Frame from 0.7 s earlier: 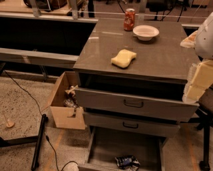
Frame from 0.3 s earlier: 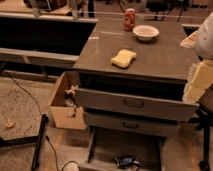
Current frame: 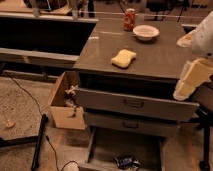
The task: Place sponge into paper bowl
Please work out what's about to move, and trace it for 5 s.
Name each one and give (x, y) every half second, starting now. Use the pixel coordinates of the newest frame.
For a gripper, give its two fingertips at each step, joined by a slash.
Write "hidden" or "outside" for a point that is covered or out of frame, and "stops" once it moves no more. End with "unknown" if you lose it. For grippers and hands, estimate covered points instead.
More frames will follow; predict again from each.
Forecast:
yellow sponge: (124, 58) (124, 58) (124, 58) (124, 58) (124, 58) (124, 58) (124, 58) (124, 58) (124, 58) (122, 58) (124, 53)
robot gripper: (178, 97)/(178, 43) (158, 85)/(169, 41) (148, 81)/(165, 42) (142, 81)/(163, 46) (136, 80)/(161, 49) (127, 73)/(156, 47) (122, 67)/(155, 47) (118, 66)/(149, 48) (116, 66)/(144, 51) (114, 66)/(135, 54) (117, 61)/(133, 50)

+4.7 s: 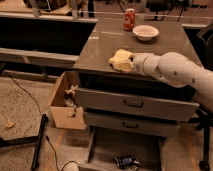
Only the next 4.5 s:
yellow sponge: (121, 58) (125, 51) (129, 44) (136, 35) (145, 23) (151, 16) (153, 15) (153, 16) (151, 18) (150, 19)
robot gripper: (114, 65)/(130, 54) (118, 58)/(135, 48) (123, 52)/(139, 41) (129, 43)/(145, 31) (138, 32)/(154, 20) (144, 23)/(160, 13) (146, 21)/(161, 12) (146, 22)/(161, 13) (144, 23)/(159, 15) (143, 24)/(158, 16)

